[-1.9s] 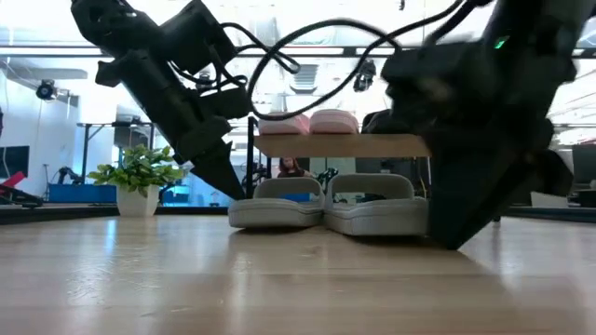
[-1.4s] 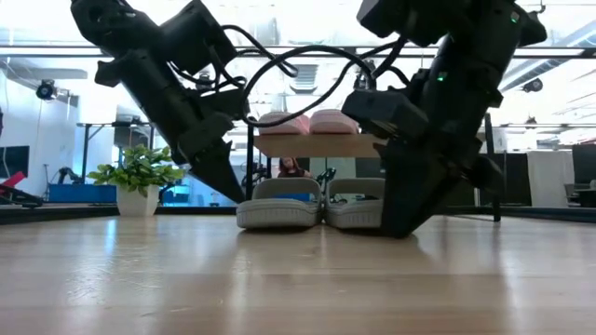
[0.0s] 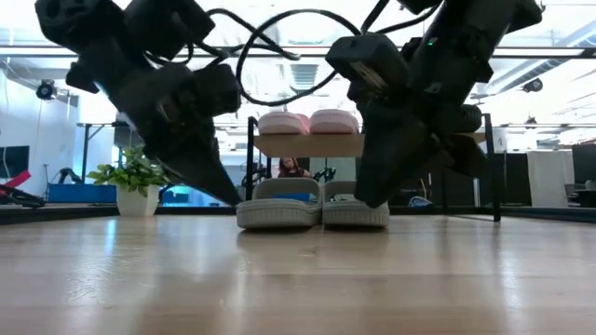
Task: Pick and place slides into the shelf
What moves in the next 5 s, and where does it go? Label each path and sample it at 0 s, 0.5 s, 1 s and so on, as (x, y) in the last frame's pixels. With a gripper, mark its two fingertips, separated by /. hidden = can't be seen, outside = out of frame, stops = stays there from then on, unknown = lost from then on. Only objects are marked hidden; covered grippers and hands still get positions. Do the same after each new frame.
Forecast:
robot's left gripper: (236, 199)/(236, 199) (270, 226)/(270, 226) (268, 218)/(269, 218) (275, 206)/(275, 206) (254, 194)/(254, 194) (232, 99)/(232, 99) (227, 93)/(227, 93) (227, 93)/(228, 93) (221, 116)/(221, 116) (211, 134)/(211, 134) (211, 134)/(211, 134)
robot's right gripper: (361, 197)/(368, 202) (360, 194)/(367, 198) (386, 203)/(393, 206) (391, 202)/(399, 205) (381, 197)/(389, 200) (365, 205)/(372, 207) (359, 207)/(365, 208) (342, 197)/(348, 199) (366, 206)/(372, 207) (388, 198)/(395, 199) (347, 180)/(353, 181)

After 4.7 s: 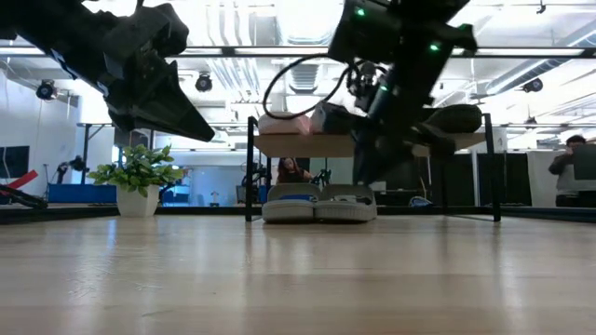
robot's left gripper: (211, 134)/(211, 134) (211, 134)/(211, 134) (209, 136)/(209, 136) (209, 137)/(209, 136) (209, 137)/(209, 137) (213, 134)/(213, 134) (262, 168)/(262, 168) (286, 204)/(286, 204) (290, 204)/(290, 204) (289, 204)/(290, 204) (307, 147)/(307, 147)
robot's right gripper: (358, 184)/(365, 185) (346, 186)/(353, 187) (354, 205)/(360, 205) (367, 204)/(373, 204) (349, 182)/(356, 183) (337, 137)/(344, 139) (416, 114)/(424, 116) (448, 102)/(457, 105) (445, 102)/(454, 105) (445, 102)/(454, 105) (445, 95)/(453, 98)

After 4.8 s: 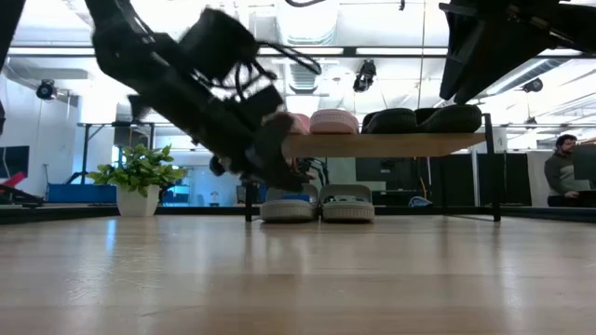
robot's left gripper: (298, 189)/(298, 189) outside outside outside outside outside (179, 16)/(179, 16) (154, 42)/(154, 41) (156, 86)/(156, 85) (158, 82)/(158, 81) (159, 88)/(159, 87)
robot's right gripper: (447, 101)/(456, 104) (398, 25)/(402, 29) outside outside outside outside outside outside outside (472, 34)/(471, 36) (466, 36)/(465, 38)

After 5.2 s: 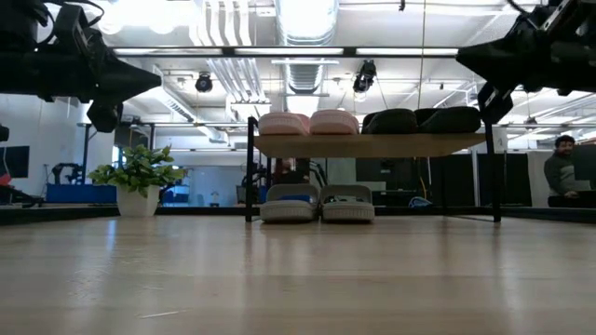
robot's left gripper: (160, 89)/(160, 89) (160, 90)/(160, 90) (160, 95)/(160, 95) (160, 95)/(160, 95) (155, 82)/(155, 81) (145, 100)/(145, 100) (148, 100)/(147, 99) (147, 99)/(147, 99) (147, 99)/(147, 99) (148, 99)/(147, 99) (149, 91)/(149, 90)
robot's right gripper: (457, 53)/(457, 54) (457, 61)/(456, 62) (460, 70)/(459, 71) (481, 45)/(481, 47) (500, 22)/(498, 23) (500, 21)/(499, 23) (500, 21)/(499, 23) (500, 21)/(499, 23) (497, 39)/(496, 41) stops

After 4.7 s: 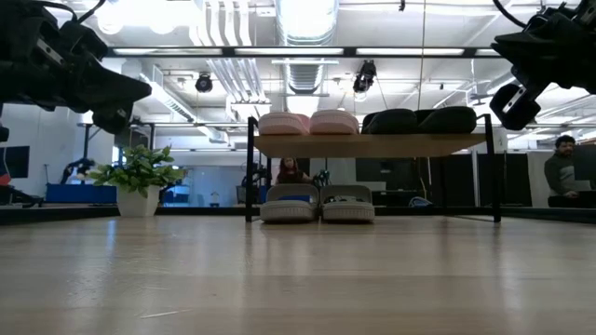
robot's right gripper: (496, 44)/(495, 45) (492, 62)/(491, 63) (480, 66)/(479, 67) (469, 78)/(468, 78) stops

